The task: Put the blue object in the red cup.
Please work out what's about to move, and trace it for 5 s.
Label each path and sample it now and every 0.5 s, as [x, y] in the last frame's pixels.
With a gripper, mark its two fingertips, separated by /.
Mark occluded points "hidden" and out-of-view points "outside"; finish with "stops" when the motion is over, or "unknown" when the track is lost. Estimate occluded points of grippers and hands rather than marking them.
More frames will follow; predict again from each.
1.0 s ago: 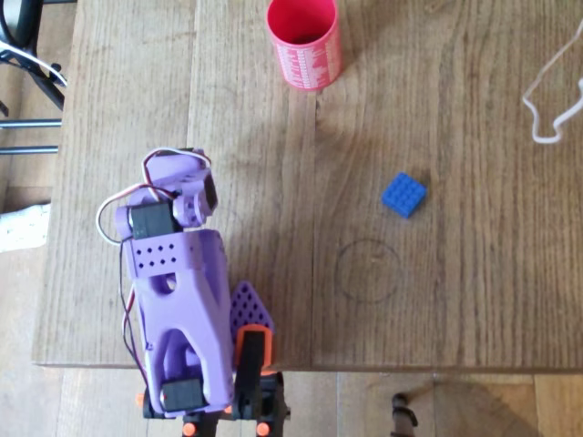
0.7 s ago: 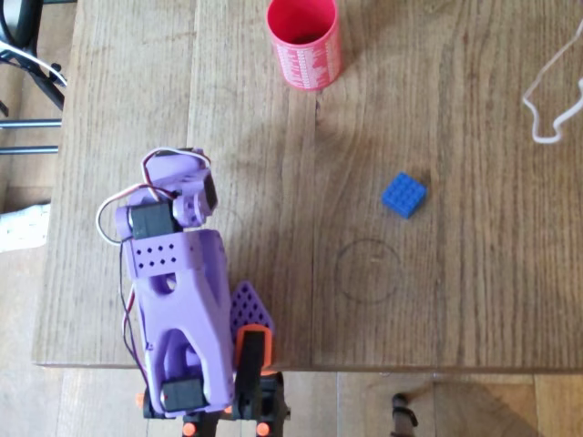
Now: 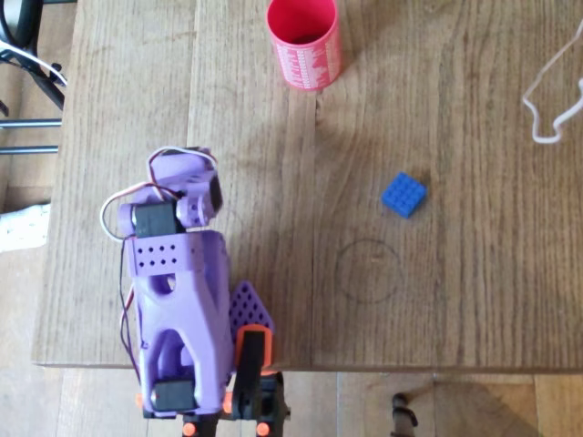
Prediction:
blue toy brick: [404, 195] [404, 195] [404, 195] [404, 195] [404, 195] [404, 195] [404, 195] [404, 196] [403, 201] [425, 180] [499, 104]
purple robot gripper: [195, 192]/[198, 200] [222, 151]/[220, 159] [319, 105]/[307, 128] [372, 150]/[351, 179] [403, 165]/[379, 195] [408, 165]/[382, 195] [404, 168]/[376, 200] [410, 180]/[383, 216] [414, 184]/[393, 213] [433, 163]/[413, 188] [506, 80]/[481, 111]

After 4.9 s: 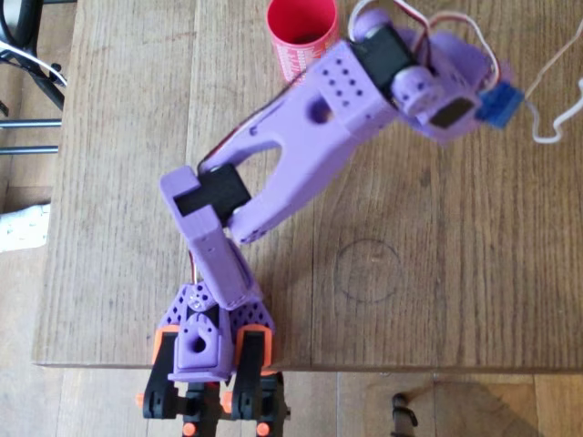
blue toy brick: [499, 104] hidden hidden hidden [295, 4] [300, 21] [304, 39] stops
purple robot gripper: [506, 80]/[481, 111] outside outside outside [295, 0]/[286, 15] [297, 1]/[286, 25] [301, 2]/[288, 35] [306, 5]/[298, 23] [277, 3]/[278, 13] [242, 72]/[245, 80] [208, 158]/[211, 166]

